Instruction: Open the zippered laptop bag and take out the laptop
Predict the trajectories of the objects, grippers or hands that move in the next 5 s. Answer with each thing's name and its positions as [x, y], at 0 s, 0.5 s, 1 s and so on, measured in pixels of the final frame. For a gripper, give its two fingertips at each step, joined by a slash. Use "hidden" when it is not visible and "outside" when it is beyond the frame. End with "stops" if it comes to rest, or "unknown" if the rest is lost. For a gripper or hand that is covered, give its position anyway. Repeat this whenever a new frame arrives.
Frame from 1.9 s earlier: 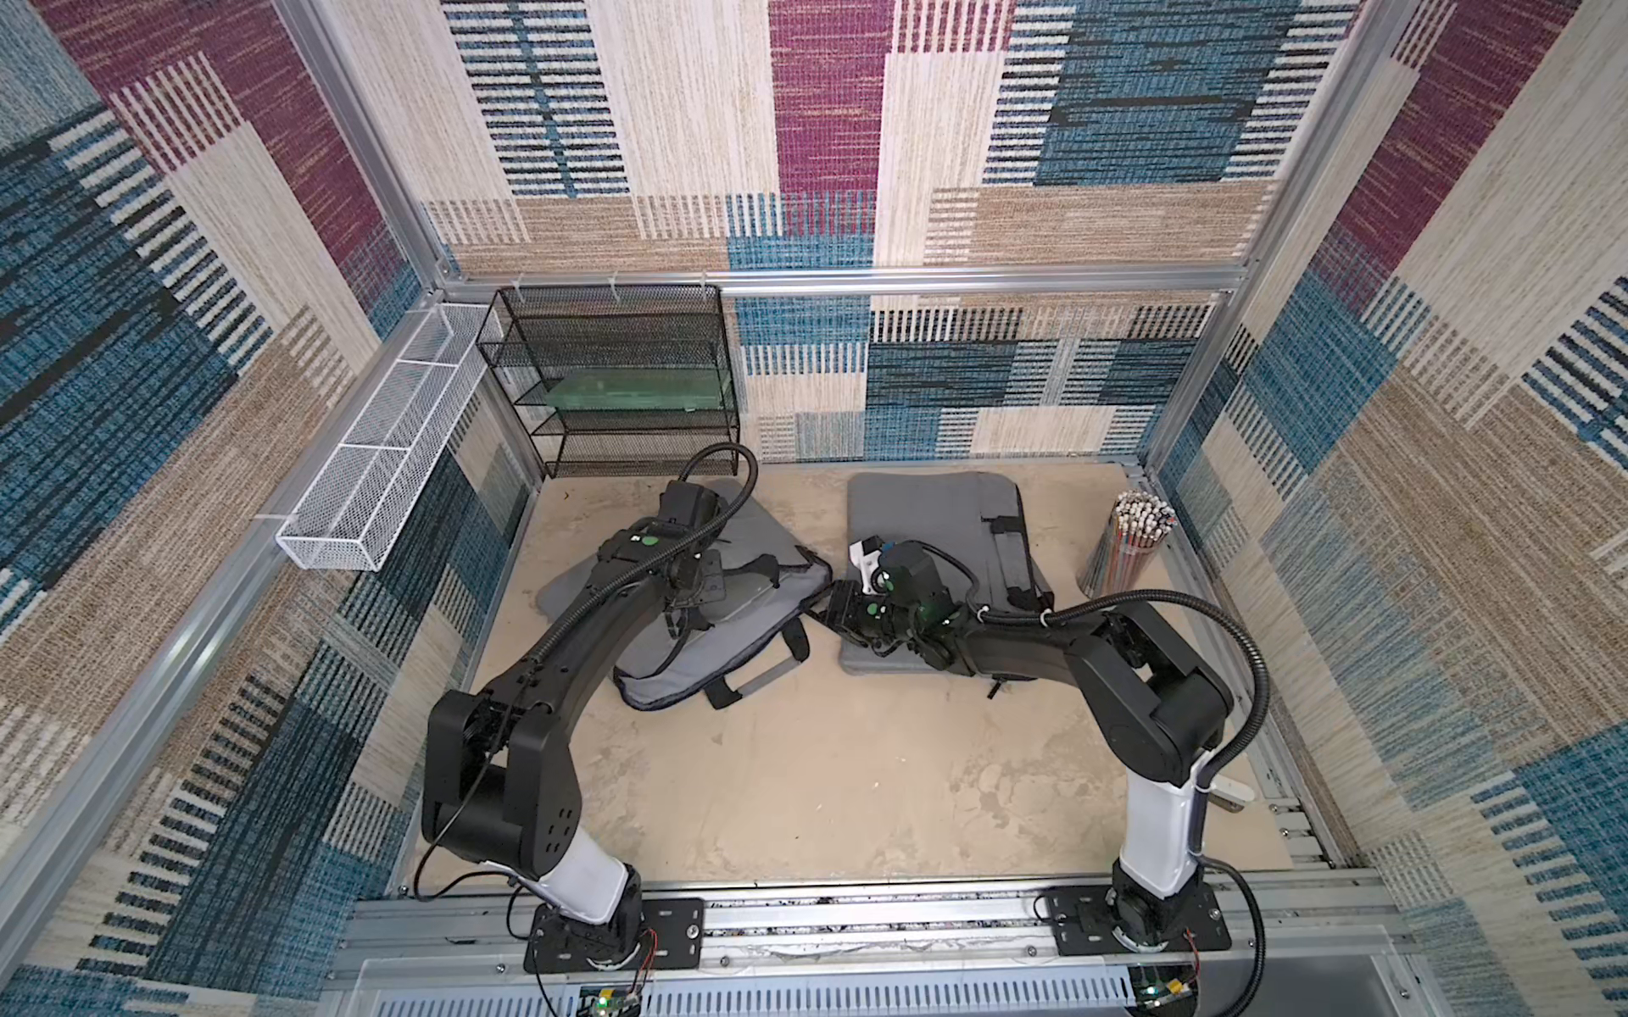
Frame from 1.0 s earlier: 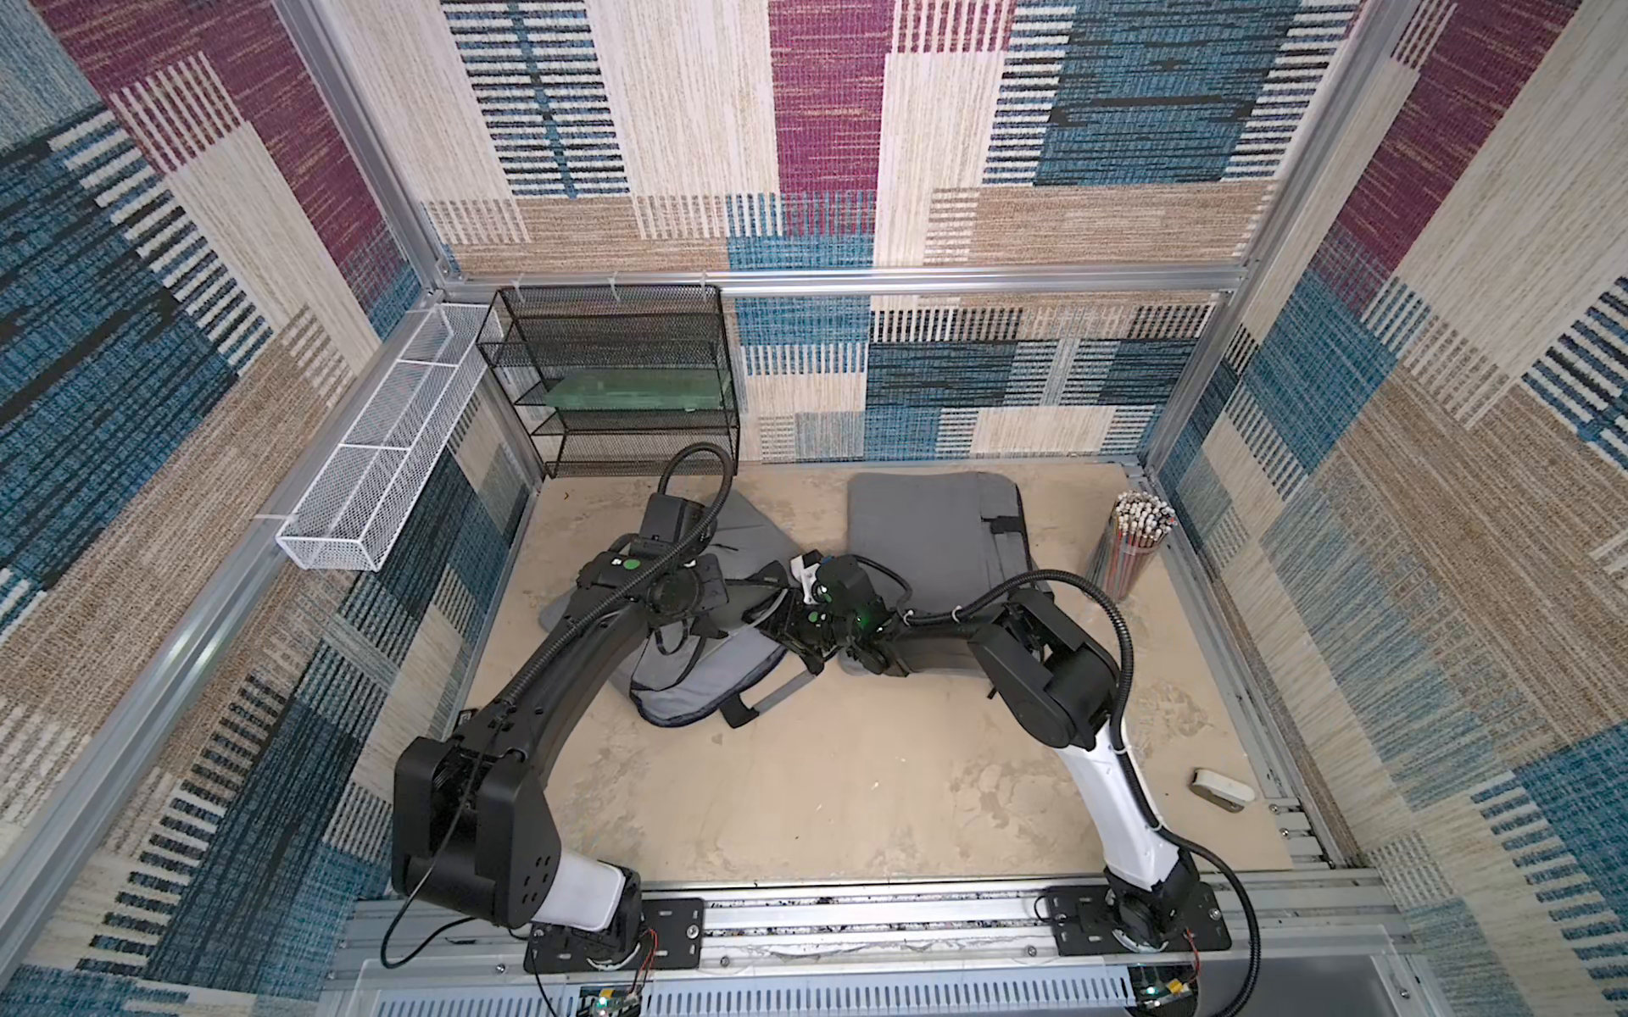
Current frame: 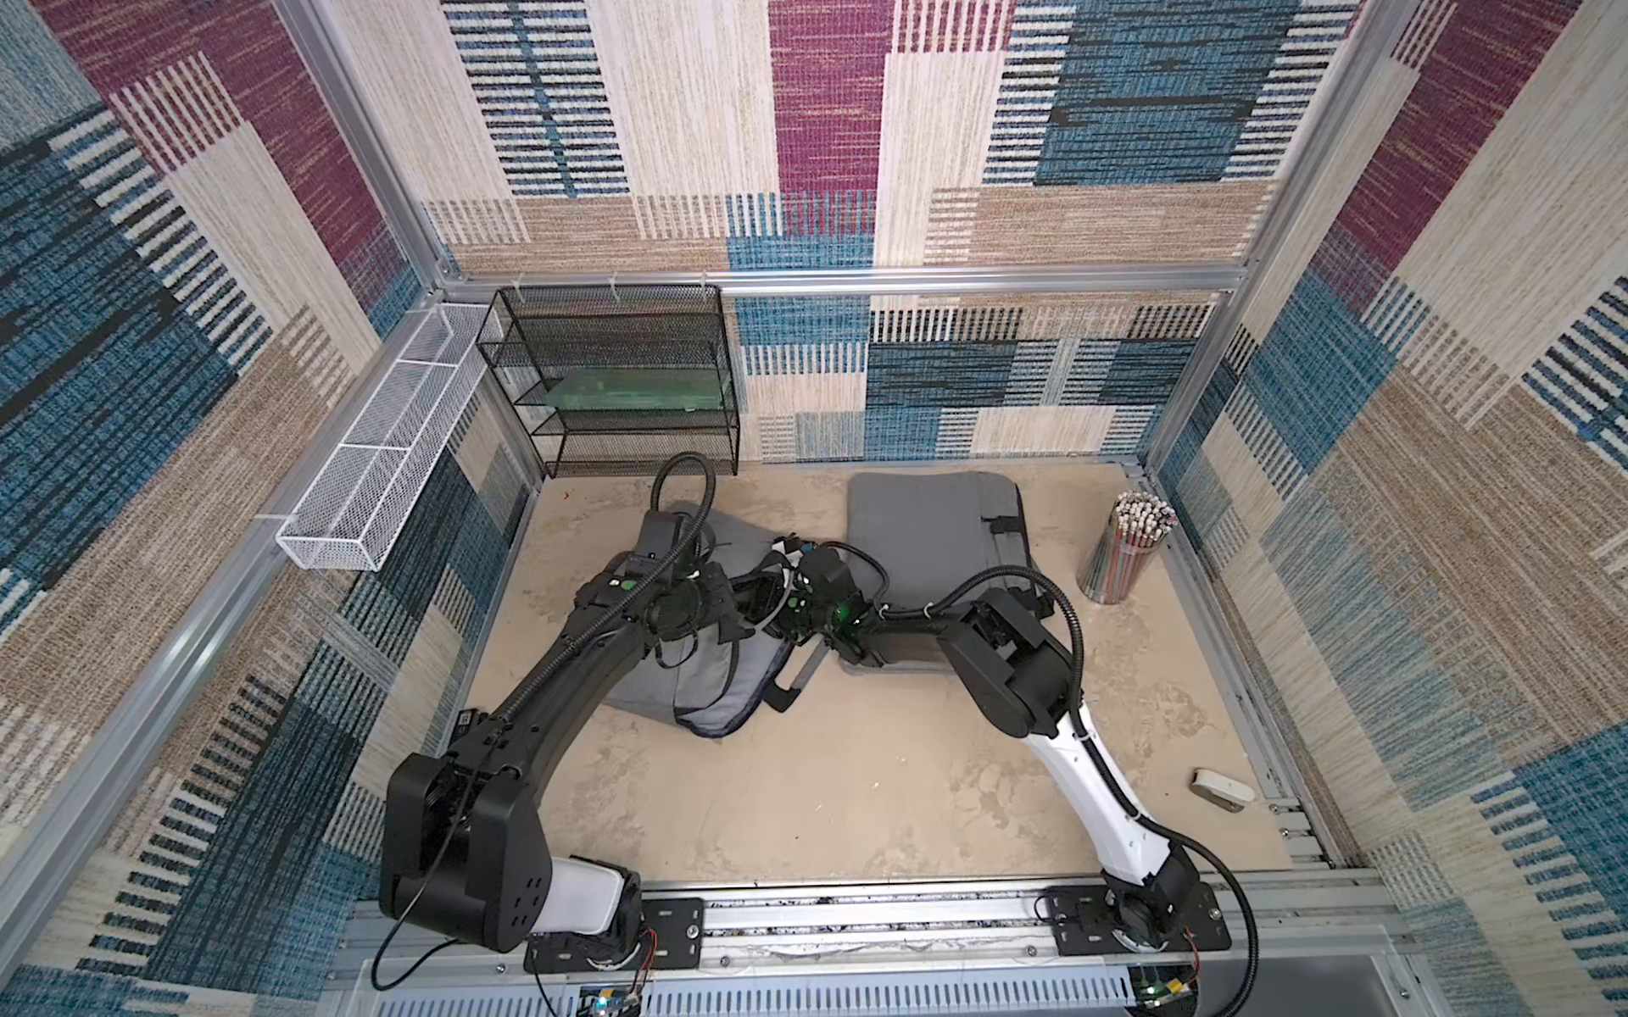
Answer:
grey zippered laptop bag: [684, 615] [684, 615] [677, 613] [631, 607] [613, 594] [608, 584] [599, 576] [592, 570] stops
silver laptop: hidden hidden hidden [735, 613] [760, 625] [787, 640] [795, 653] [777, 678] [756, 701] [744, 709] [748, 714]
robot's left gripper: [721, 601]/[724, 599] [723, 606]/[726, 605] [711, 608]/[714, 607] [672, 597]/[675, 595] [652, 578]/[655, 577] [645, 578]/[648, 577] [642, 565]/[645, 563] [644, 564]/[657, 555] [643, 570]/[682, 542] [640, 580]/[689, 543] [643, 598]/[692, 561]
robot's right gripper: [721, 598]/[735, 609] [716, 601]/[726, 610] [719, 598]/[722, 602] [756, 603]/[759, 606] [806, 609]/[810, 613] [842, 624]/[846, 628] [845, 637]/[849, 640] [825, 662]/[829, 665] [805, 680]/[809, 683] [797, 689]/[805, 694] [795, 698]/[817, 708]

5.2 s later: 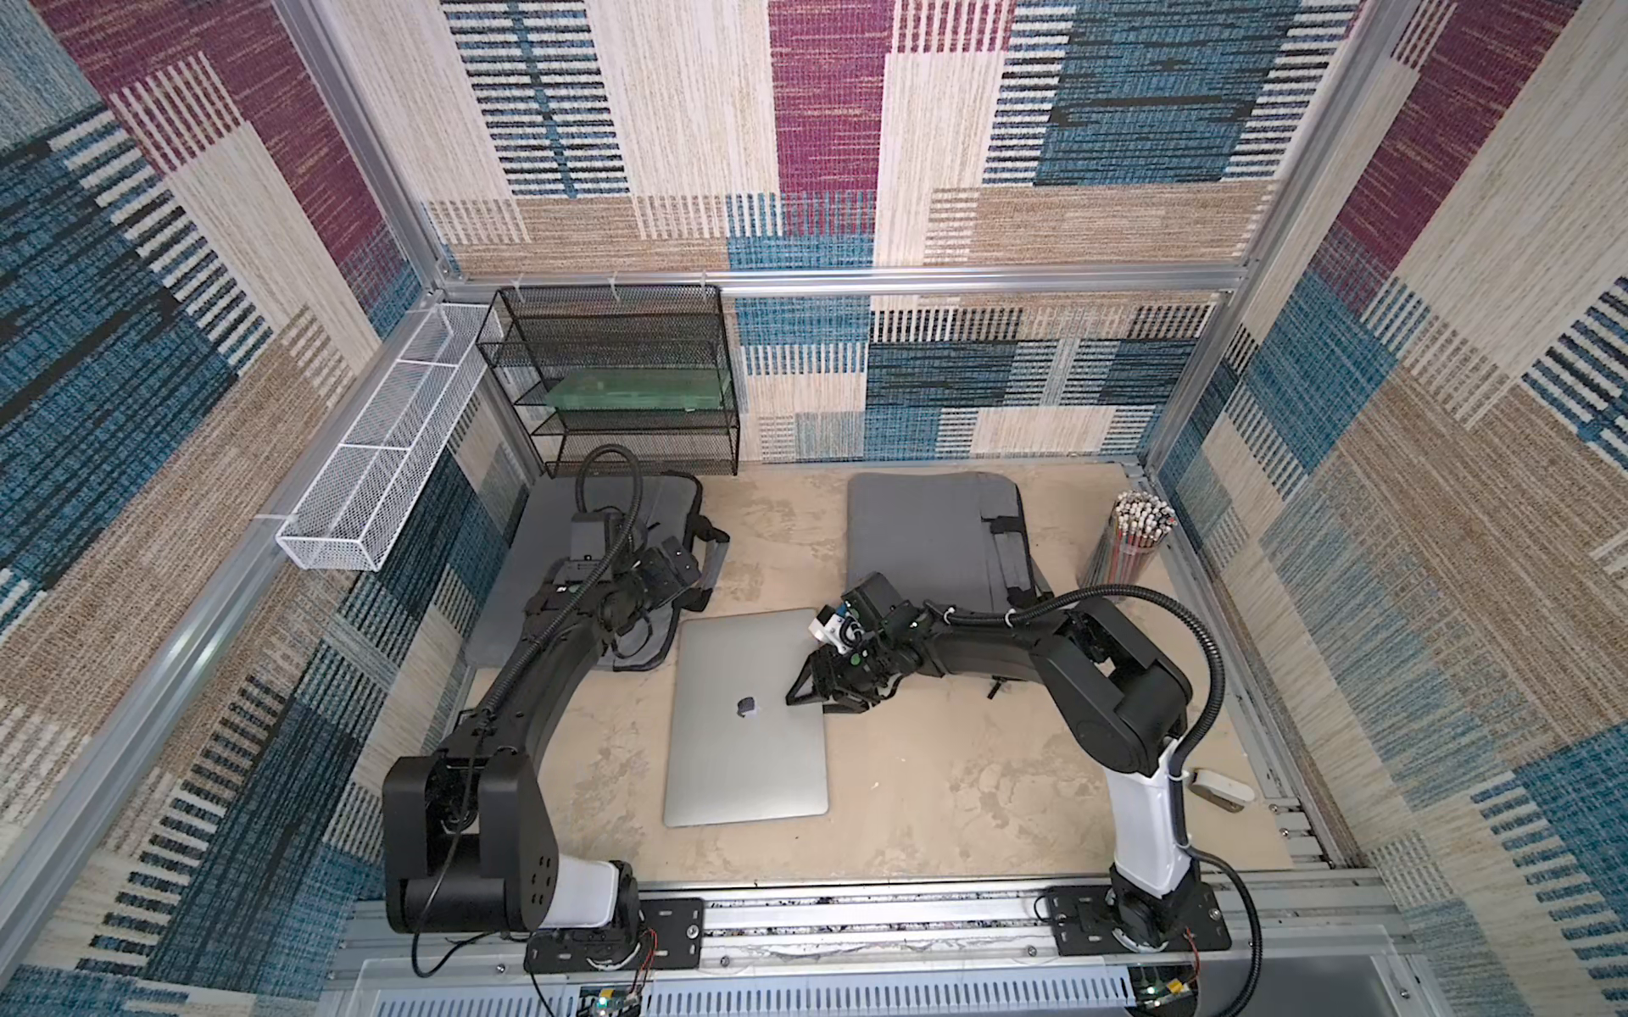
robot's left gripper: [645, 599]/[694, 561] [640, 590]/[684, 552] [647, 587]/[686, 546] [779, 613]/[823, 594] [833, 635]/[879, 632] [837, 654]/[877, 656] [845, 662]/[876, 663] [852, 662]/[870, 663] [856, 661]/[863, 661] [849, 652]/[854, 653] [815, 625]/[820, 625]
robot's right gripper: [788, 704]/[811, 712] [797, 709]/[833, 715] [853, 632]/[907, 640] [972, 603]/[1031, 623] [1005, 633]/[1063, 659] [992, 673]/[1033, 689] [985, 688]/[1015, 699] [988, 688]/[1012, 696] [997, 676]/[1016, 681] stops

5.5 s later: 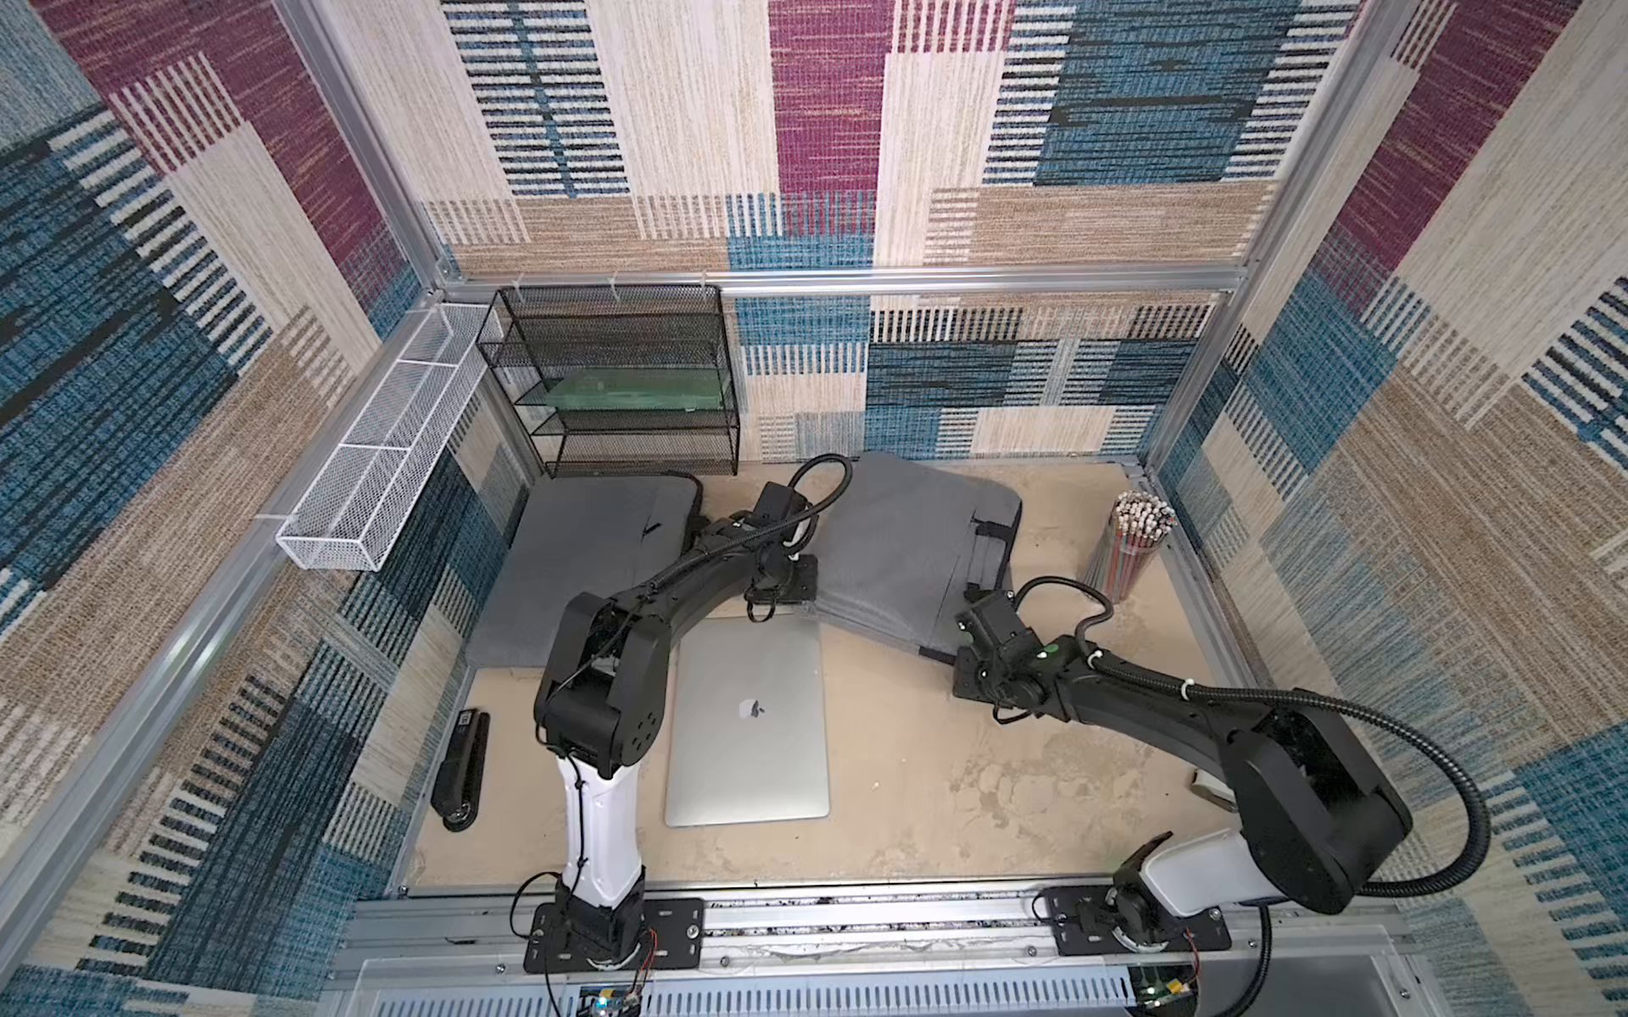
robot's left gripper: [798, 591]/[802, 591] [763, 563]/[802, 559] [775, 619]/[814, 602] [822, 634]/[862, 610] [837, 655]/[873, 629] [861, 635]/[862, 634] [855, 625]/[858, 623] [850, 625]/[853, 623] [842, 623]/[845, 621] [833, 626]/[836, 625] [823, 630]/[825, 628]
robot's right gripper: [971, 677]/[974, 678] [898, 695]/[902, 695] [868, 672]/[871, 672] [866, 662]/[869, 662] [861, 663]/[863, 663] [873, 671]/[876, 671] [894, 669]/[897, 669] [910, 660]/[912, 660] [919, 654]/[922, 655] [936, 651]/[939, 652] [953, 647]/[956, 647]

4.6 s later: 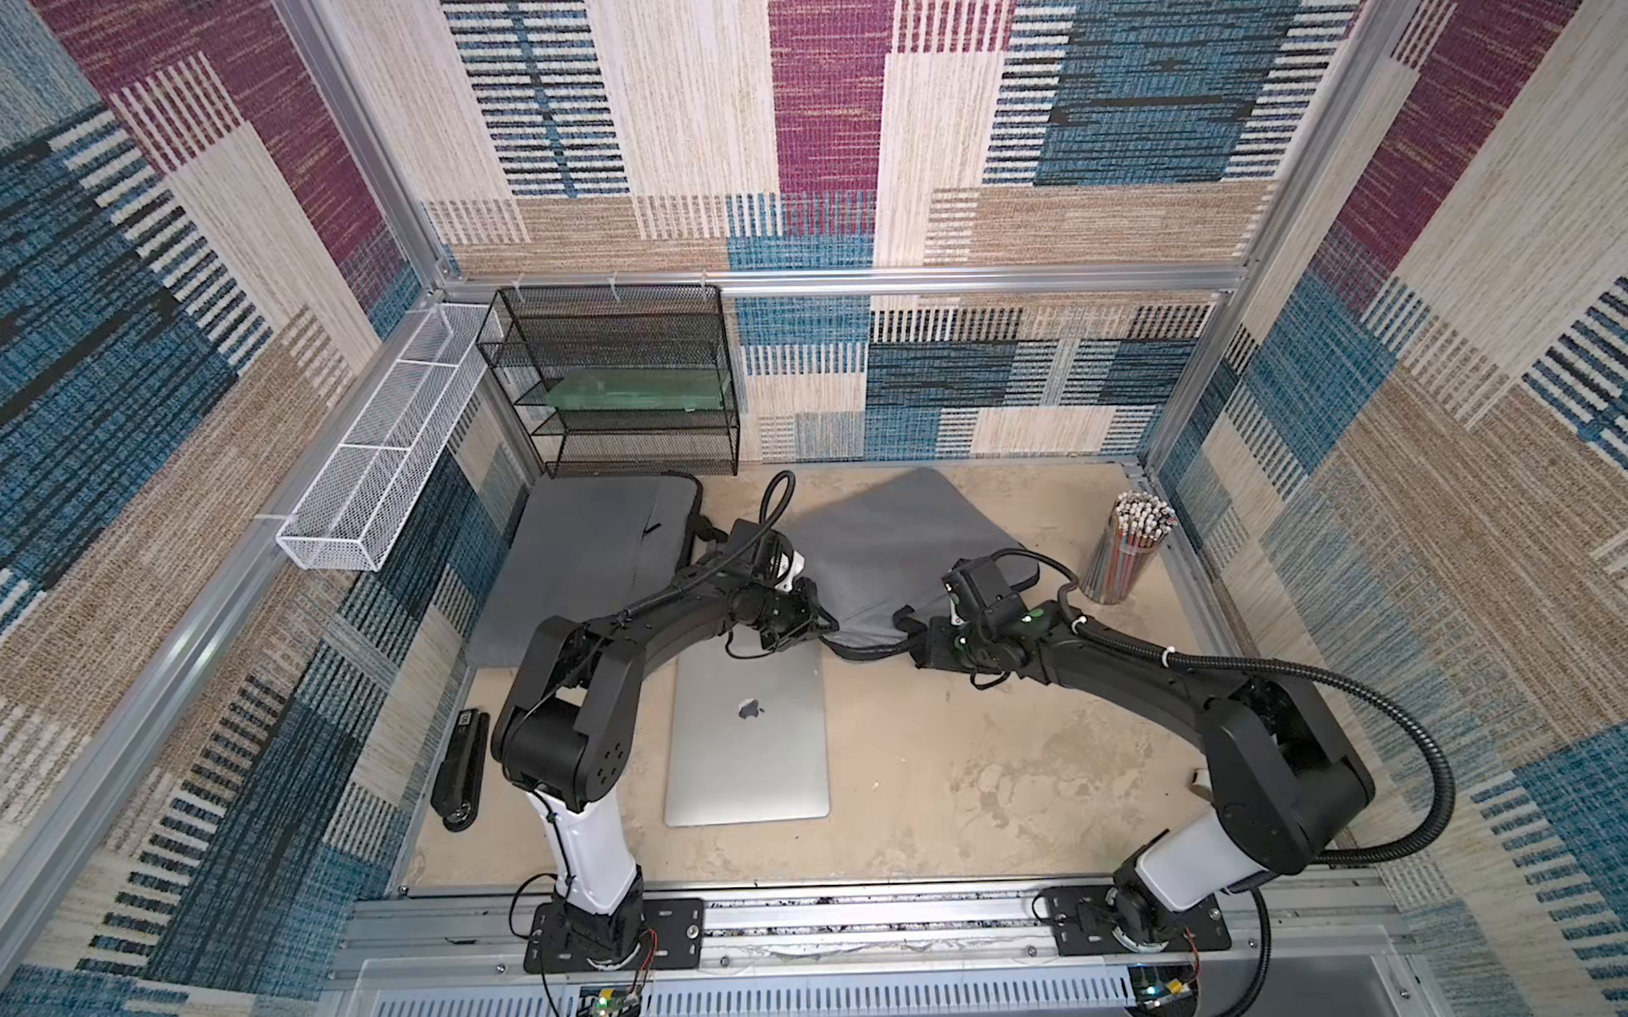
grey zippered laptop bag: [906, 567] [901, 573] [897, 581] [895, 589] [898, 595] [911, 598] stops
robot's left gripper: [831, 627]/[834, 625] [821, 631]/[823, 629] [811, 631]/[814, 629] [798, 632]/[800, 630] [793, 631]/[796, 628] [805, 602]/[828, 584] [843, 597]/[878, 593] [909, 643]/[941, 681] [943, 636]/[970, 672] [964, 646]/[971, 654] [951, 640]/[953, 642]
robot's right gripper: [937, 651]/[940, 651] [959, 648]/[962, 649] [981, 648]/[984, 649] [1011, 654]/[1014, 655] [1040, 656]/[1043, 657] [1053, 677]/[1056, 678] [1035, 691]/[1039, 692] [1035, 677]/[1038, 679] stops

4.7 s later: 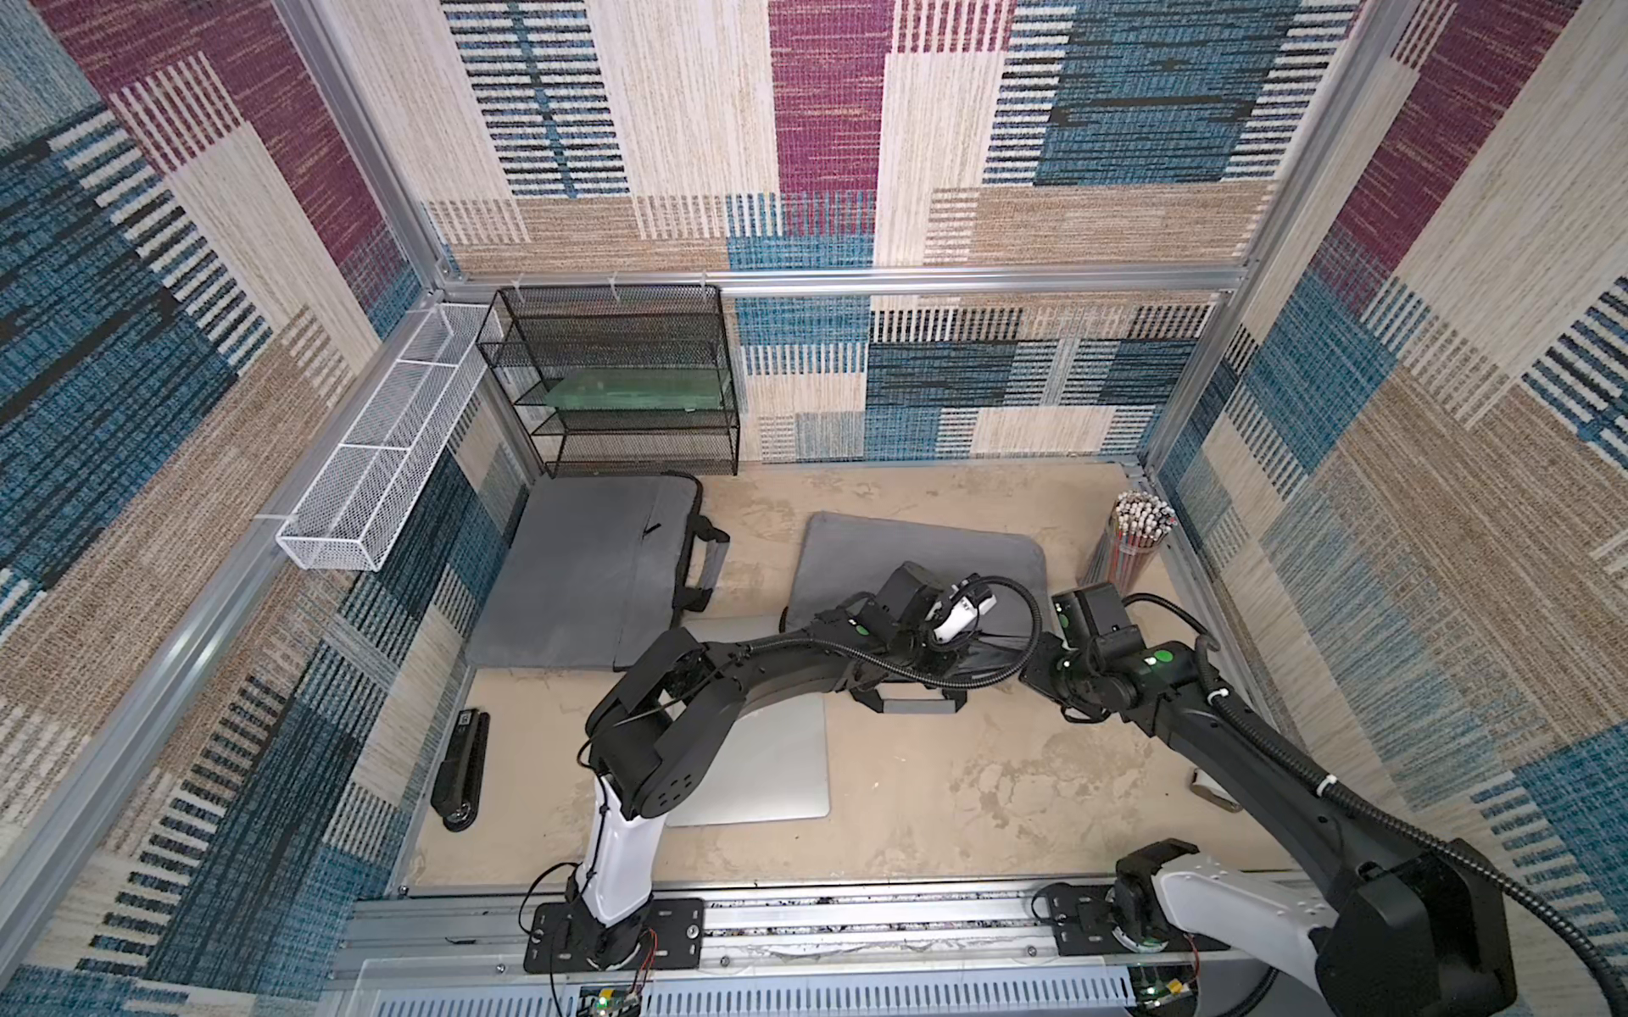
robot's left gripper: [963, 645]/[965, 647] [947, 635]/[949, 637] [942, 612]/[943, 614] [910, 582]/[936, 608] [895, 627]/[931, 636] [926, 660]/[965, 670] [935, 667]/[973, 675] [954, 670]/[955, 671] [958, 665]/[960, 666] [960, 661]/[971, 664] [877, 638]/[919, 641]
robot's right gripper: [1033, 673]/[1036, 674] [1043, 665]/[1046, 667] [1028, 665]/[1031, 666] [979, 691]/[981, 692] [983, 702]/[986, 703] [971, 701]/[974, 702] [958, 694]/[960, 695] [960, 693]/[962, 694] [988, 685]/[991, 686] [1021, 675]/[1024, 677] [1025, 660]/[1065, 680]

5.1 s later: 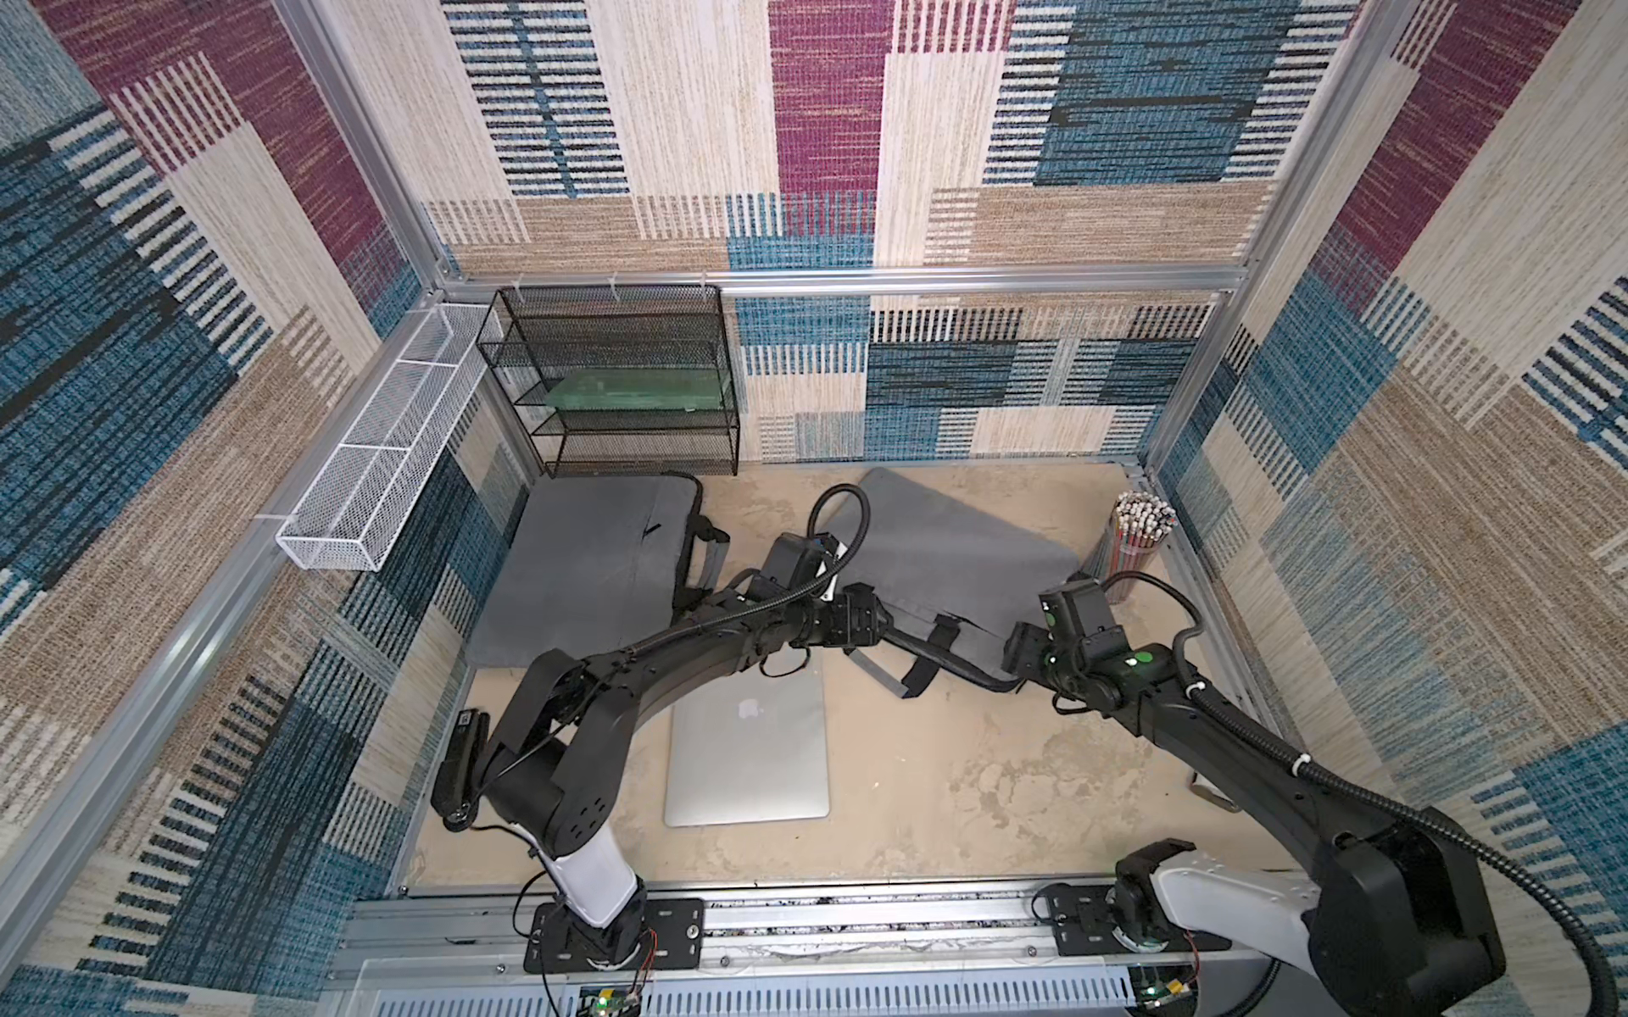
robot's left gripper: [841, 627]/[894, 624] [750, 613]/[807, 596] [728, 626]/[784, 603] [729, 629]/[785, 606] [731, 635]/[785, 610] [768, 621]/[810, 589] [847, 599]/[875, 577] [882, 602]/[908, 583] [891, 598]/[911, 579] [873, 596]/[900, 570] [864, 608]/[886, 583]
robot's right gripper: [1006, 647]/[1053, 664] [902, 650]/[963, 633] [896, 657]/[947, 629] [911, 644]/[963, 620] [930, 619]/[954, 609] [922, 561]/[927, 560] [928, 548]/[934, 548] stops

